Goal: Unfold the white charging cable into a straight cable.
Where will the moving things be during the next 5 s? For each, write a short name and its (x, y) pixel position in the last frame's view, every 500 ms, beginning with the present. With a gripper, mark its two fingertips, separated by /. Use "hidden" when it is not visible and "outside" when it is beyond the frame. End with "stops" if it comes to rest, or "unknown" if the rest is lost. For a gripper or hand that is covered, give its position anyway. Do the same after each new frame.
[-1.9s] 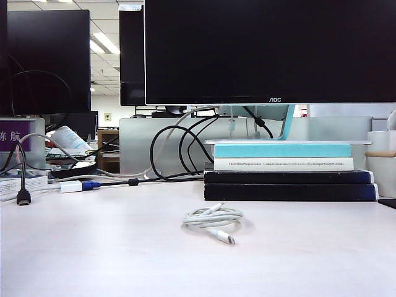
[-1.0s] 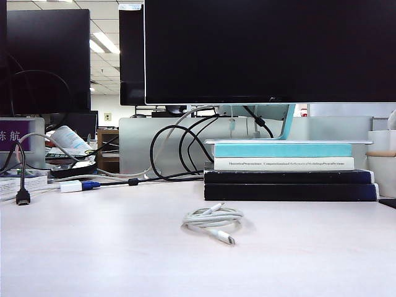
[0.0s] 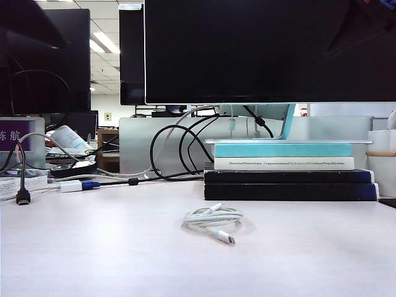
white charging cable: (213, 219) (213, 219) (213, 219) (213, 219) (213, 219) (213, 219) (214, 219) (216, 214) (197, 111) (214, 24) (218, 5)
left gripper: (67, 46)/(56, 48) (93, 66)/(76, 68) (118, 86)/(97, 88) (144, 107)/(118, 109) (155, 120)/(128, 124) (155, 128)/(128, 131) (157, 127)/(129, 131) (157, 126)/(129, 130) (144, 102)/(108, 94) (167, 31)/(144, 49) (171, 0)/(155, 26)
right gripper: (325, 56)/(328, 52) (311, 97)/(312, 89) (297, 137)/(296, 126) (281, 177)/(278, 162) (258, 204)/(249, 181) (250, 222)/(237, 199) (244, 226)/(231, 206) (221, 224)/(220, 207) (195, 109)/(198, 103) (204, 22)/(207, 17) outside

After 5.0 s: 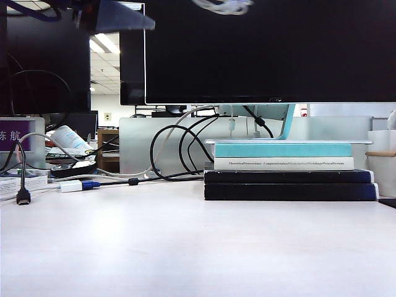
white charging cable: (220, 4) (207, 17) (206, 15) (205, 14) (196, 35) (196, 35) (201, 22) (201, 19) (204, 22) (201, 22) (188, 22)
left gripper: (170, 0)/(154, 25) (176, 1)/(164, 29) (176, 7)/(168, 25) (175, 14)/(172, 21) (175, 14)/(171, 20) (173, 13)/(171, 18) (178, 3)/(176, 4) (176, 0)/(173, 0) (177, 0)/(171, 9) (175, 0)/(163, 24) (161, 0)/(148, 21)
right gripper: outside (192, 13)/(195, 8) (188, 11)/(192, 6) (185, 8)/(190, 4) outside (212, 12)/(225, 10) (208, 10)/(217, 8) (208, 9)/(212, 6) (213, 12)/(216, 9) (211, 10)/(214, 7) (200, 11)/(203, 8)

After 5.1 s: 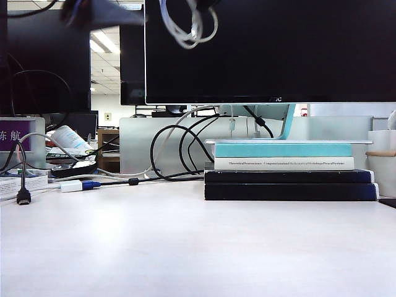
white charging cable: (187, 22) (185, 23) (181, 20) (178, 17) (177, 19) (172, 21) (193, 66) (231, 148) (197, 159) (162, 160) (187, 169)
left gripper: (160, 0)/(147, 20) (161, 0)/(148, 24) (164, 0)/(156, 16) (169, 0)/(167, 5) (168, 1)/(166, 7) (160, 4)/(157, 10) (158, 6)/(142, 18) (165, 5)/(127, 29) outside outside outside
right gripper: (199, 12)/(202, 9) (197, 13)/(200, 10) (192, 10)/(195, 7) (189, 8)/(192, 5) (193, 12)/(196, 9) (210, 15)/(213, 11) (218, 6)/(222, 3) outside outside outside outside

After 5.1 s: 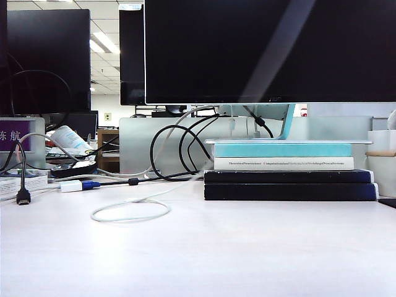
white charging cable: (192, 170) (237, 200) (249, 211) (255, 212) (259, 215) (256, 215) stops
left gripper: outside outside outside (93, 0)/(76, 8) (91, 2)/(72, 15) (83, 16)/(60, 35) (65, 47)/(36, 63) outside outside outside outside
right gripper: outside (395, 43)/(395, 40) (395, 85)/(395, 82) outside outside outside (374, 75)/(381, 73) outside outside outside outside

